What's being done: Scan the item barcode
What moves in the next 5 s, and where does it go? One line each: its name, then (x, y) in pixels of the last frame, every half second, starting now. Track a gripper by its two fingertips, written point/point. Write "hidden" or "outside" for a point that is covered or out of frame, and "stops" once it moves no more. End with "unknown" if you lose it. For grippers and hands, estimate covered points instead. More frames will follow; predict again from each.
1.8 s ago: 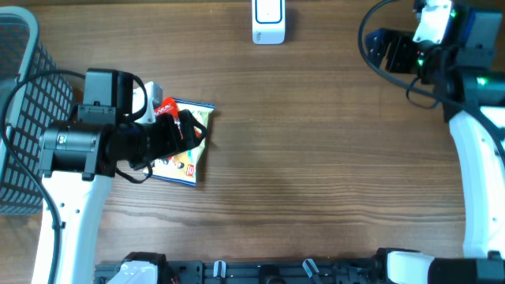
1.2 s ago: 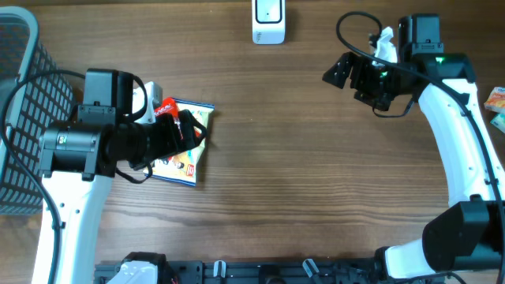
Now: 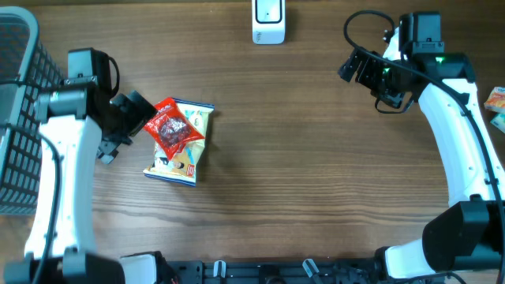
red candy packet: (173, 128) (173, 128) (173, 128) (173, 128) (174, 128) (175, 128) (179, 126) (189, 122) (234, 126) (255, 136) (257, 145)
robot's left gripper: (119, 148)/(150, 117) (132, 144)/(164, 118) (132, 139)/(163, 114) (135, 143)/(165, 118) (157, 137)/(174, 122) (153, 142)/(174, 123) (173, 131)/(174, 130) (188, 124)/(188, 124) (233, 138)/(234, 138) (253, 142)/(257, 142) (257, 143)/(265, 145)

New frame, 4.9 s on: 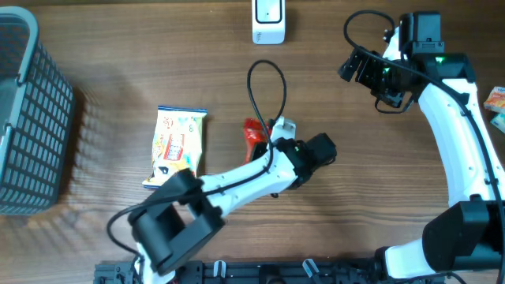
red candy packet: (257, 144) (255, 151) (242, 143) (226, 130) (206, 108) (192, 84) (196, 84) (199, 84) (203, 84) (202, 78) (246, 88)
robot's left gripper: (255, 151)/(264, 153) (212, 123)/(251, 114) (223, 150)/(256, 137) (242, 143)/(242, 143) (217, 96)/(217, 96) (266, 145)/(266, 145) (165, 101)/(192, 74) (181, 93)/(203, 67) (191, 83)/(195, 78) (182, 65)/(182, 65) (252, 105)/(252, 105)

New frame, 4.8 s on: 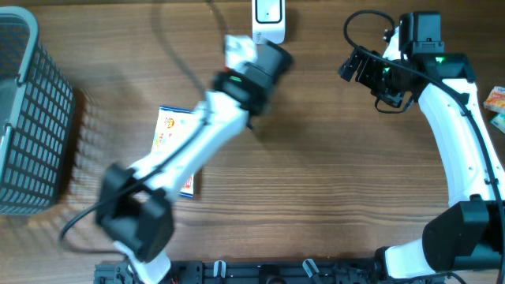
red candy packet: (237, 73) (264, 118) (291, 161) (295, 166) (295, 166) (295, 166) (295, 166) (295, 166) (294, 167) stops
robot's left gripper: (234, 82)/(234, 82) (278, 128)/(279, 128) (306, 165)/(309, 165) (254, 127)/(297, 125) (157, 129)/(199, 111) (158, 116)/(199, 99) (145, 118)/(183, 97) stops
robot's right gripper: (340, 70)/(373, 89) (340, 70)/(373, 89) (340, 70)/(373, 89) (340, 70)/(373, 89) (342, 59)/(371, 83) (322, 103)/(357, 120) (303, 139)/(332, 156) (306, 163)/(334, 182) (296, 125)/(315, 140) (295, 146)/(322, 153) (286, 142)/(308, 147)

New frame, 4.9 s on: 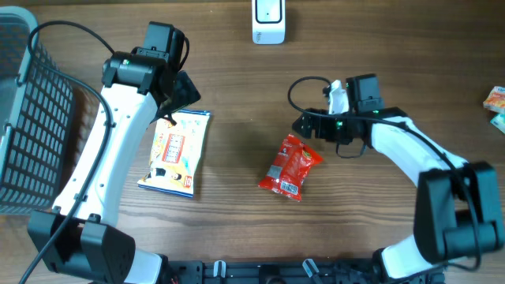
red candy packet: (291, 167) (291, 177) (291, 187) (289, 196) (279, 199) (290, 165) (302, 145) (298, 144) (289, 141) (300, 142) (324, 83)
robot's right gripper: (293, 127)/(318, 132) (305, 175)/(326, 181) (289, 166)/(316, 164) (283, 184)/(306, 183) (281, 204)/(300, 205) (288, 170)/(288, 170) (307, 137)/(333, 151) (298, 133)/(320, 150) (297, 145)/(299, 147) (303, 148)/(303, 149) (334, 66)/(336, 66)

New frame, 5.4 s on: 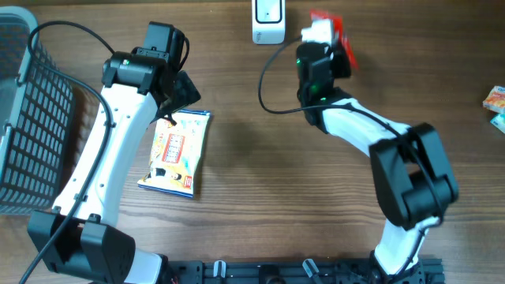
red candy packet: (333, 43) (307, 99) (308, 99) (304, 102) (293, 114) (286, 120) (286, 120) (288, 121) (289, 80) (287, 21) (289, 3)
robot's right gripper: (337, 45)/(338, 45) (292, 114)/(308, 106) (303, 68)/(342, 66) (295, 89)/(322, 90) (296, 101)/(309, 103) (290, 99)/(321, 105) (262, 113)/(296, 112) (280, 112)/(286, 112) (277, 72)/(284, 72) (284, 1)/(293, 2) outside

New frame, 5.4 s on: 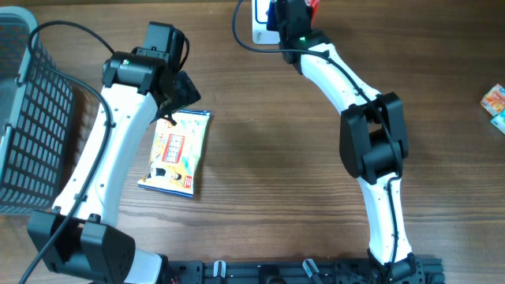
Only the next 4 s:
red candy packet: (295, 8) (448, 75) (467, 99) (478, 113) stops
robot's left gripper: (145, 118)/(183, 97) (145, 118)/(183, 97) (145, 118)/(183, 97) (145, 118)/(183, 97) (145, 118)/(183, 97) (146, 115)/(184, 95) (153, 140)/(190, 121) (180, 170)/(216, 159) (184, 166)/(192, 164)
robot's right gripper: (282, 3)/(290, 3) (448, 52)/(454, 58) (486, 71)/outside outside (486, 75)/outside stops

